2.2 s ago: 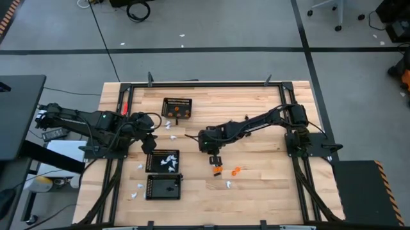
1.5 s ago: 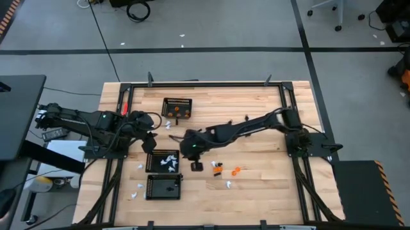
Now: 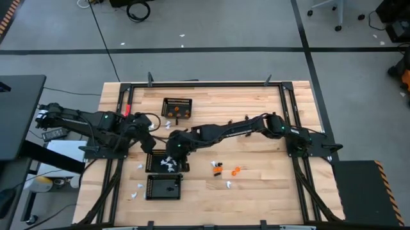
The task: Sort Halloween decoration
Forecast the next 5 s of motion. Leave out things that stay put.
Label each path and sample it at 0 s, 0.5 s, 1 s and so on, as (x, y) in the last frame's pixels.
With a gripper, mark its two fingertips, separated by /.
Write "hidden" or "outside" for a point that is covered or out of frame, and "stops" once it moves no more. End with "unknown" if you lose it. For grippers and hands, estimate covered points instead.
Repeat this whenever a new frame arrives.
robot's left gripper: (149, 132)/(153, 137) (156, 131)/(160, 135) (170, 135)/(173, 140) (171, 137)/(173, 142) (174, 135)/(176, 140) (175, 138)/(175, 139) (175, 137)/(175, 137) (179, 135)/(180, 139) (180, 137)/(181, 142) stops
robot's right gripper: (171, 159)/(170, 153) (195, 140)/(195, 136) (209, 134)/(210, 130) (207, 135)/(208, 131) (206, 135)/(207, 131) (208, 134)/(209, 129) (210, 122)/(212, 119) stops

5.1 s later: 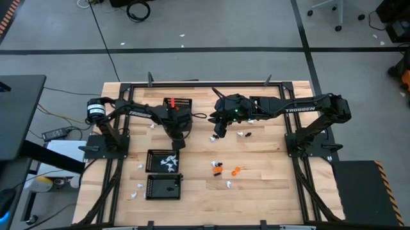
robot's right gripper: (208, 120)/(210, 116) (208, 119)/(210, 115) (208, 119)/(210, 115) (208, 119)/(210, 115) (209, 119)/(211, 115) (208, 118)/(210, 114) (208, 118)/(210, 114) (208, 118)/(210, 114) (211, 119)/(213, 115) (218, 142)/(218, 138) (221, 165)/(221, 157)

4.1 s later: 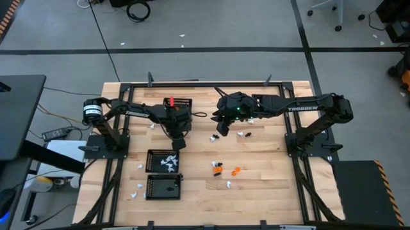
orange pumpkin figure: (234, 173) (234, 173) (234, 173) (234, 173) (234, 173) (234, 173) (234, 169) (229, 164) (224, 158) (206, 140) hidden
robot's left gripper: (181, 141)/(181, 141) (185, 141)/(185, 141) (178, 144)/(178, 144) (173, 145)/(173, 145) (172, 144)/(173, 145) (172, 144)/(172, 145) (171, 145)/(171, 145) (171, 144)/(171, 145) (171, 143)/(172, 144) (173, 139)/(173, 140) (173, 137)/(173, 137)
robot's right gripper: (211, 118)/(213, 115) (216, 150)/(216, 146) (225, 171)/(225, 162) (235, 172)/(236, 163) (232, 175)/(234, 166) (230, 174)/(232, 165) (231, 170)/(232, 167) (226, 169)/(226, 165) (220, 160)/(220, 156) (202, 141)/(202, 137) (178, 115)/(179, 111)

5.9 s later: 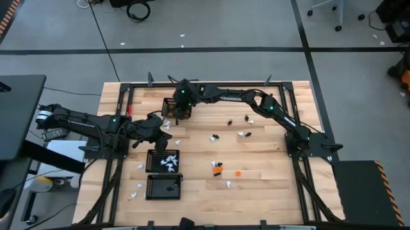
robot's left gripper: (172, 137)/(172, 137) (171, 138)/(171, 138) (171, 138)/(171, 138) (171, 138)/(171, 138) (164, 136)/(164, 136) (162, 129)/(162, 129) (161, 129)/(161, 130) (160, 130)/(160, 130) (158, 132)/(158, 132) stops
robot's right gripper: (174, 110)/(176, 105) (180, 102)/(183, 97) (200, 114)/(202, 109) (219, 145)/(220, 140) (233, 166)/(234, 159) (234, 172)/(235, 165) (238, 167)/(240, 160) (231, 175)/(232, 168) (229, 176)/(230, 170) (234, 183)/(236, 177) (238, 189)/(239, 183)

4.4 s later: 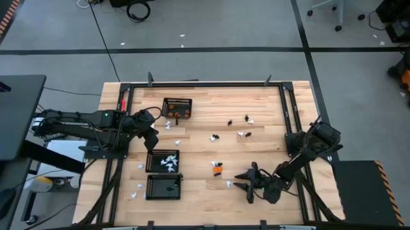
orange pumpkin figure: hidden hidden hidden (243, 183) (243, 183) (243, 183) (236, 177) (227, 170) hidden hidden hidden
robot's left gripper: (158, 133)/(158, 133) (158, 133)/(158, 133) (157, 133)/(157, 133) (157, 133)/(157, 133) (157, 133)/(157, 133) (157, 133)/(157, 133) (157, 133)/(157, 133) (157, 136)/(157, 136) (163, 136)/(163, 136) (166, 133)/(166, 133) (168, 129)/(168, 129)
robot's right gripper: (233, 182)/(235, 176) (237, 190)/(238, 183) (238, 188)/(239, 181) (237, 184)/(238, 177) (238, 185)/(239, 179) (239, 185)/(240, 181) (236, 186)/(237, 182) (224, 173)/(224, 169) (205, 147)/(206, 143) (182, 115)/(183, 111) (174, 108)/(176, 104)

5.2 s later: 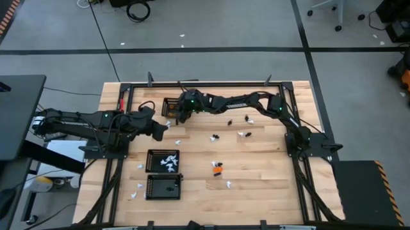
robot's right gripper: (175, 108)/(178, 104) (178, 106)/(180, 101) (206, 132)/(208, 126) (229, 137)/(232, 130) (237, 136)/(241, 129) (236, 135)/(239, 129) (236, 137)/(238, 134) (233, 141)/(233, 139) (212, 147)/(213, 145) (182, 156)/(182, 153) (166, 163)/(166, 161)

